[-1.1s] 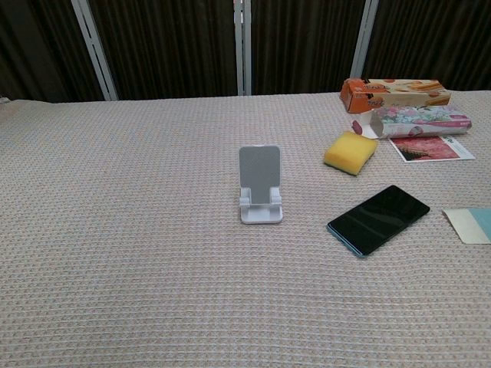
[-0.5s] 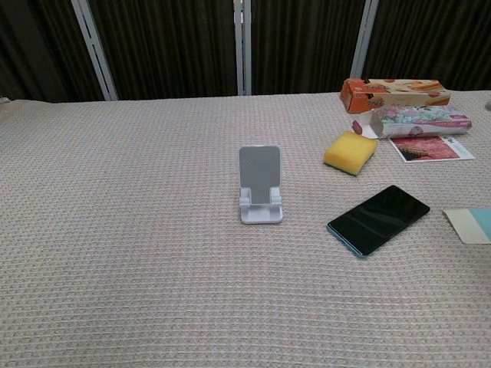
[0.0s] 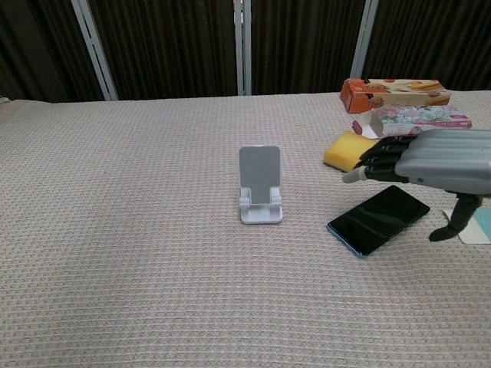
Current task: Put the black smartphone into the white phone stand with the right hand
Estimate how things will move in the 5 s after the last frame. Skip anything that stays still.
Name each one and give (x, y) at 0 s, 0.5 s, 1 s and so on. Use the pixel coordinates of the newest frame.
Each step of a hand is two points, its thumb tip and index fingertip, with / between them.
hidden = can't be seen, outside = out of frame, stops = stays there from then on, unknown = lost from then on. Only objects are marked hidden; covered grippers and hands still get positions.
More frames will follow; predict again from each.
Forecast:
black smartphone: (378, 220) (378, 220) (378, 220) (387, 207) (390, 161) (318, 106) (265, 123) (265, 133) (259, 146) (260, 145) (264, 143)
silver five-fingered robot hand: (430, 238)/(343, 179) (405, 249)/(321, 205) (401, 248)/(331, 214) (399, 235)/(343, 202) (402, 195)/(340, 164) (343, 138)/(270, 132) (295, 167)/(226, 170) (295, 178)/(228, 178) (288, 192)/(221, 190) (289, 192)/(222, 189) (293, 188)/(228, 186)

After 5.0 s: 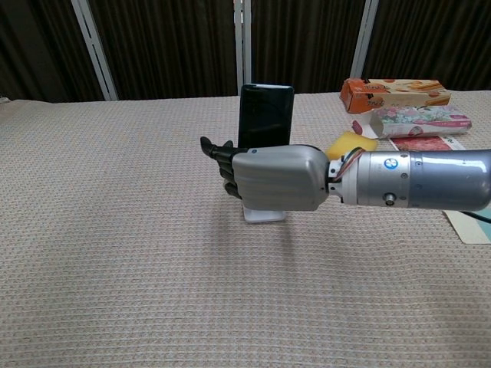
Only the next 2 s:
black smartphone: (264, 143) (265, 147) (255, 150) stops
silver five-fingered robot hand: (293, 188)/(228, 186) (294, 192)/(230, 191) (298, 195)/(216, 185) (331, 169)/(246, 148) (456, 113)/(380, 51)

